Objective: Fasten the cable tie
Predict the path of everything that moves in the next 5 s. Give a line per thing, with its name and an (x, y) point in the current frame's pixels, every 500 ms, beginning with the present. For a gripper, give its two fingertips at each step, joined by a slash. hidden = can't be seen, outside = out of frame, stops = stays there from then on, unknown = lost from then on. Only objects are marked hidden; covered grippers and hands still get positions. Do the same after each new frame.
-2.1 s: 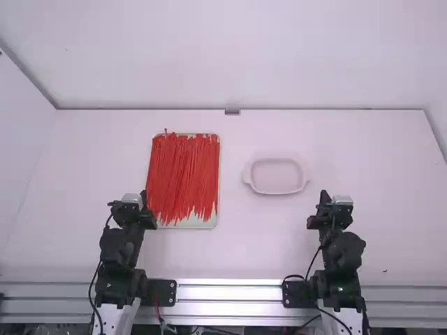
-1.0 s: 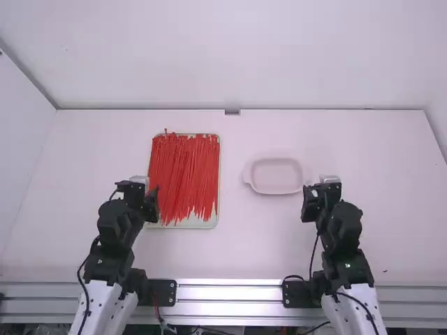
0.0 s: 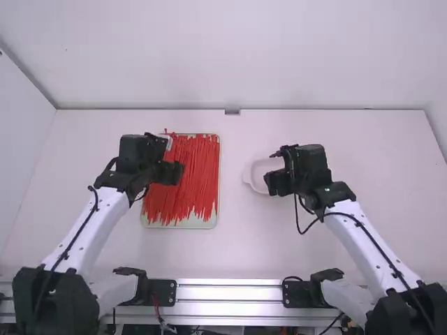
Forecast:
robot's left gripper: (160, 162)/(184, 168) (164, 154)/(190, 160) (159, 141)/(187, 146) (166, 136)/(192, 140) (175, 132)/(199, 136) (183, 135)/(205, 138) (188, 143)/(200, 144) (190, 144)/(197, 144) stops
robot's right gripper: (265, 177)/(289, 169) (259, 175)/(285, 166) (254, 169)/(279, 159) (246, 173)/(271, 162) (247, 173)/(272, 162) (248, 176)/(273, 165) stops

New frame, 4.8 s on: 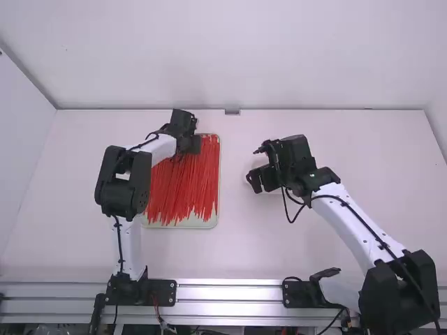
red cable tie: (190, 174) (190, 174) (190, 174) (190, 174) (190, 174) (190, 174) (190, 174) (188, 172) (183, 167) (178, 167) (178, 176)
robot's left gripper: (191, 144)/(196, 145) (191, 144)/(196, 145) (191, 145)/(196, 145) (191, 146)/(196, 146) (192, 146)/(196, 147) (192, 148)/(195, 148) (193, 144)/(194, 144) (193, 141)/(194, 141) (185, 126)/(186, 126) (182, 124)/(183, 124) (178, 145)/(179, 145)
robot's right gripper: (248, 177)/(273, 166) (248, 178)/(273, 166) (248, 178)/(273, 166) (248, 178)/(273, 167) (248, 178)/(273, 167) (248, 178)/(273, 167) (248, 179)/(273, 168) (248, 179)/(273, 167) (248, 177)/(273, 165) (248, 176)/(272, 164) (242, 173)/(265, 161)

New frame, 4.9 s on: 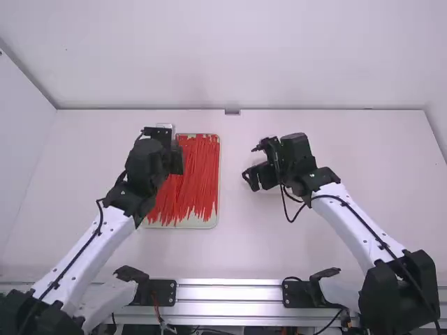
red cable tie: (175, 177) (190, 171) (201, 167) (209, 163) (217, 160) (225, 156) (234, 151) (250, 144) (252, 142) (249, 141) (244, 140)
robot's left gripper: (176, 143)/(177, 143) (191, 138)/(191, 138) (202, 127)/(202, 127) (206, 122)/(206, 122) (210, 122)/(211, 122) (212, 120)/(213, 120) (204, 123)/(218, 131) (203, 112)/(221, 140) (220, 104)/(228, 141) (230, 90)/(229, 127) (230, 94)/(228, 123)
robot's right gripper: (244, 174)/(268, 162) (233, 169)/(253, 154) (219, 165)/(236, 145) (208, 161)/(227, 140) (211, 156)/(220, 146) (215, 151)/(215, 151) (229, 145)/(229, 145) (243, 138)/(243, 138) (245, 143)/(245, 143) (241, 138)/(241, 138) (229, 136)/(229, 136)

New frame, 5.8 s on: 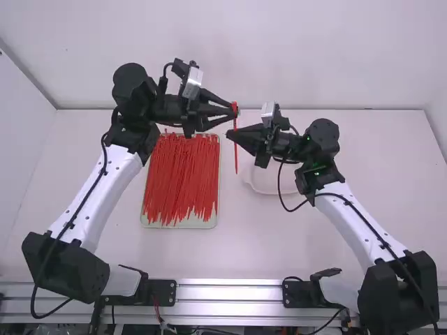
red cable tie: (235, 137) (234, 134) (230, 126) (224, 127) (221, 140) (221, 153) stops
robot's left gripper: (237, 109)/(237, 114) (239, 110)/(239, 110) (227, 93)/(227, 93) (218, 90)/(218, 90) (216, 103)/(216, 103) (217, 108)/(217, 108) stops
robot's right gripper: (228, 133)/(228, 133) (227, 135)/(229, 130) (228, 157)/(235, 124) (231, 179)/(230, 140) (232, 179)/(230, 141) (231, 185)/(227, 154) (232, 182)/(231, 162) (222, 184)/(222, 179) (222, 183)/(222, 179) (222, 181)/(221, 178) (221, 179)/(221, 177)

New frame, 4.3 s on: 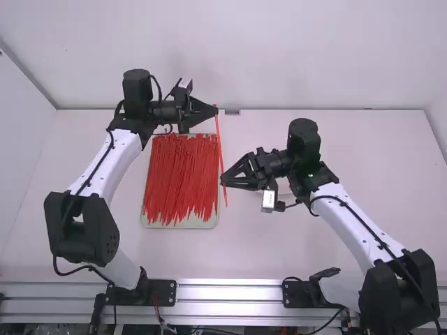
red cable tie: (221, 154) (221, 153) (221, 151) (221, 149) (224, 149) (221, 139) (220, 131) (220, 128) (219, 129) stops
robot's right gripper: (222, 182)/(222, 178) (222, 180)/(221, 178) (221, 178)/(221, 178) (221, 176)/(221, 176) (224, 172)/(224, 172) (219, 157)/(219, 157) (219, 139)/(219, 139) (218, 138)/(218, 138) (213, 140)/(213, 140) stops

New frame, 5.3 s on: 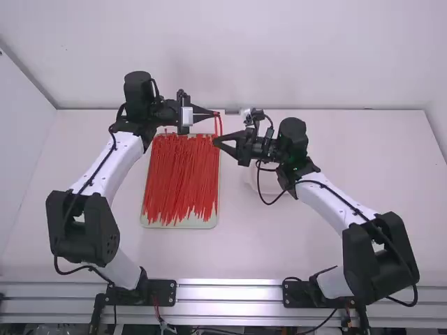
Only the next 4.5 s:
red cable tie: (219, 132) (219, 131) (219, 131) (219, 130) (220, 130) (222, 130) (222, 129) (222, 131) (223, 134) (226, 137)
robot's left gripper: (220, 114)/(220, 114) (220, 114)/(220, 114) (220, 116)/(220, 116) (221, 118)/(221, 118) (221, 121)/(221, 121) (224, 123)/(224, 123) (224, 124)/(224, 124) (224, 122)/(224, 122) (225, 128)/(225, 128) (231, 134)/(231, 134)
robot's right gripper: (215, 140)/(215, 140) (215, 138)/(215, 138) (215, 137)/(215, 137) (216, 133)/(216, 133) (221, 129)/(221, 129) (220, 128)/(220, 128) (221, 127)/(221, 127) (220, 131)/(225, 122) (232, 127)/(237, 118) (227, 128)/(231, 119)

